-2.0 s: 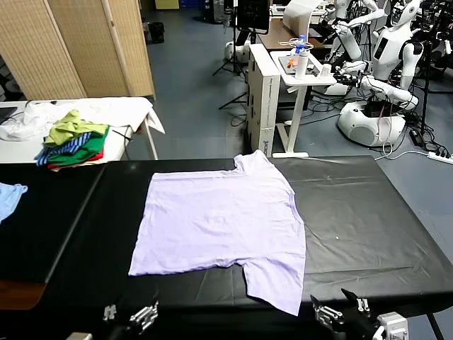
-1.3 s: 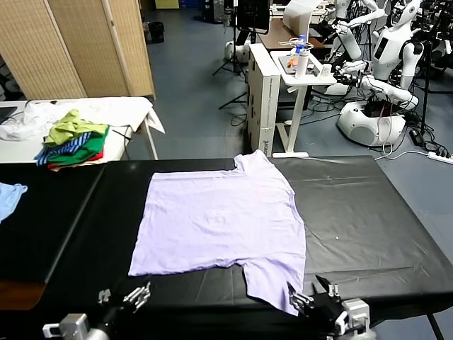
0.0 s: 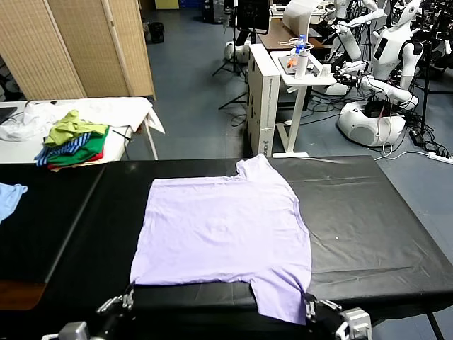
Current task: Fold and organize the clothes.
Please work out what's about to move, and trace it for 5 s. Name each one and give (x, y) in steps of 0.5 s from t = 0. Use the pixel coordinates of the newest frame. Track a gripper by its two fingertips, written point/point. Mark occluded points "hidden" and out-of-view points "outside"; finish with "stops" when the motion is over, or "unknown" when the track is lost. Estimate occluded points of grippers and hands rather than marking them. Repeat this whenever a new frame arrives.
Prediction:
lavender T-shirt: (229, 233) (231, 242) (228, 225) (227, 223) (226, 221) (226, 221) (225, 224) (225, 230) (223, 243) (222, 249) (222, 250)
robot's left gripper: (134, 281)/(137, 281) (128, 284)/(131, 283) (135, 260)/(138, 259) (139, 242)/(142, 242) (137, 240)/(142, 239) (124, 251)/(153, 248) (124, 259)/(151, 256) (135, 266)/(138, 266) (124, 285)/(127, 284) (110, 297)/(130, 295) (102, 270)/(135, 263)
robot's right gripper: (309, 293)/(306, 293) (316, 281)/(313, 281) (305, 237)/(302, 237) (293, 224)/(291, 225) (295, 225)/(285, 227) (321, 244)/(294, 250) (319, 253)/(303, 257) (315, 259)/(313, 260) (319, 278)/(316, 279) (328, 294)/(306, 302) (332, 230)/(303, 236)

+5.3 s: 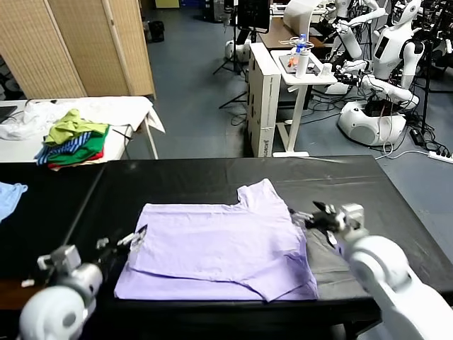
lavender T-shirt: (222, 250) (222, 250) (222, 250) (222, 250) (222, 250) (222, 249) (221, 251) (219, 257) (217, 264) (216, 266) (216, 268)
robot's left gripper: (120, 236)/(147, 232) (120, 205)/(145, 201) (130, 206)/(153, 204) (137, 208)/(157, 206) (149, 207)/(154, 206) (145, 204)/(148, 203) (138, 207)/(142, 207) (134, 220)/(137, 220) (126, 238)/(129, 238) (123, 258)/(127, 258) (123, 264)/(126, 264)
robot's right gripper: (313, 199)/(287, 204) (295, 188)/(273, 192) (289, 189)/(267, 194) (283, 194)/(268, 197) (275, 197)/(273, 197) (276, 190)/(274, 190) (288, 192)/(286, 192) (301, 207)/(298, 208) (300, 231)/(297, 232) (297, 251)/(294, 252) (296, 252)/(294, 253)

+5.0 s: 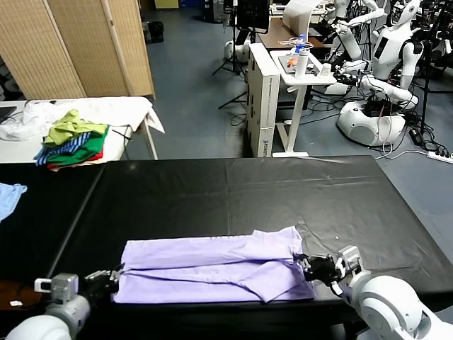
lavender T-shirt: (216, 268) (216, 268) (216, 268) (216, 268) (216, 268) (215, 266) (215, 266) (215, 266) (215, 266) (201, 266) (179, 266)
robot's left gripper: (123, 264)/(126, 264) (102, 268)/(131, 269) (100, 246)/(130, 243) (117, 242)/(144, 238) (120, 246)/(143, 242) (130, 240)/(133, 240) (118, 242)/(136, 239) (111, 257)/(138, 251) (112, 265)/(139, 256) (126, 264)/(134, 261) (106, 258)/(110, 257)
robot's right gripper: (296, 252)/(294, 253) (309, 243)/(284, 255) (316, 228)/(290, 233) (304, 227)/(280, 230) (298, 229)/(281, 231) (294, 230)/(291, 231) (310, 225)/(285, 227) (326, 221)/(300, 223) stops

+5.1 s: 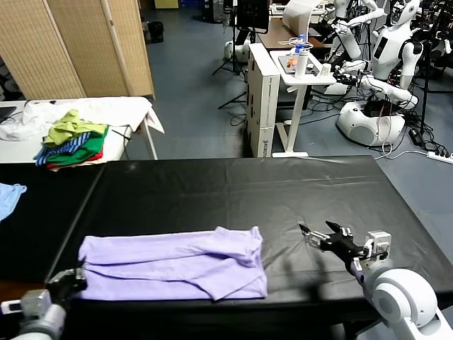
lavender T-shirt: (174, 266) (176, 264) (179, 263) (182, 263) (186, 263) stops
robot's left gripper: (97, 258)/(101, 257) (54, 247)/(59, 247) (133, 237)/(137, 236) (186, 243)/(189, 243) (202, 242)/(206, 242) (212, 247)/(215, 246) (209, 239)/(236, 237) (147, 226)/(176, 224) (135, 231)/(165, 229) (135, 235)/(164, 233) (135, 238)/(165, 236)
robot's right gripper: (328, 221)/(301, 223) (326, 223)/(300, 225) (339, 230)/(311, 231) (338, 235)/(311, 237) (335, 236)/(308, 238) (332, 236)/(305, 238) (305, 231)/(280, 240) (238, 240)/(217, 263) (207, 247)/(190, 272) (202, 254)/(199, 258) (215, 265)/(213, 268)

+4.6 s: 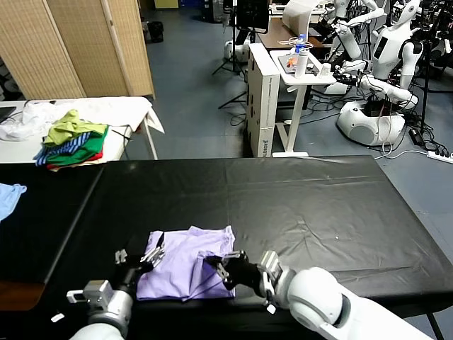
lavender T-shirt: (188, 264) (188, 264) (188, 264) (188, 264) (188, 264) (188, 264) (175, 262) (138, 258) (88, 252) (107, 252) (144, 257)
robot's left gripper: (134, 236)/(164, 234) (135, 239)/(165, 236) (135, 239)/(165, 236) (135, 246)/(162, 240) (132, 255)/(157, 246) (136, 260)/(159, 250) (147, 254)/(149, 253) (119, 247)/(122, 246) (51, 230)/(55, 230) (69, 218)/(74, 218) (165, 231)/(168, 231)
robot's right gripper: (204, 254)/(201, 257) (219, 270)/(216, 274) (245, 271)/(225, 300) (282, 236)/(258, 250) (319, 226)/(293, 233) (322, 226)/(296, 233) (322, 226)/(296, 233) (322, 227)/(296, 233) (315, 228)/(290, 233) (312, 233)/(287, 239) (319, 235)/(292, 241)

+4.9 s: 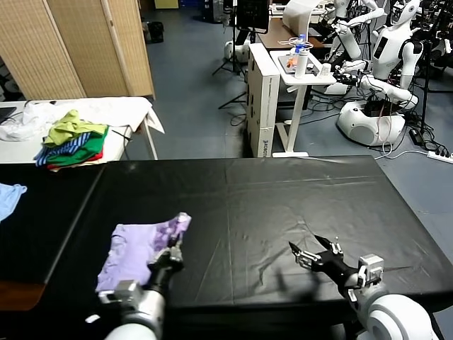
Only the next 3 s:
lavender T-shirt: (140, 256) (159, 259) (165, 260) (171, 261) (186, 262) (213, 261) (213, 261)
robot's left gripper: (150, 229)/(154, 228) (191, 241)/(209, 239) (155, 229)/(185, 229) (146, 233)/(177, 232) (141, 235)/(172, 233) (137, 238)/(168, 234) (134, 246)/(165, 242)
robot's right gripper: (319, 236)/(293, 241) (302, 234)/(277, 239) (245, 241)/(220, 249) (214, 257)/(199, 263) (218, 259)/(216, 260) (263, 249)/(259, 250) (292, 241)/(266, 249)

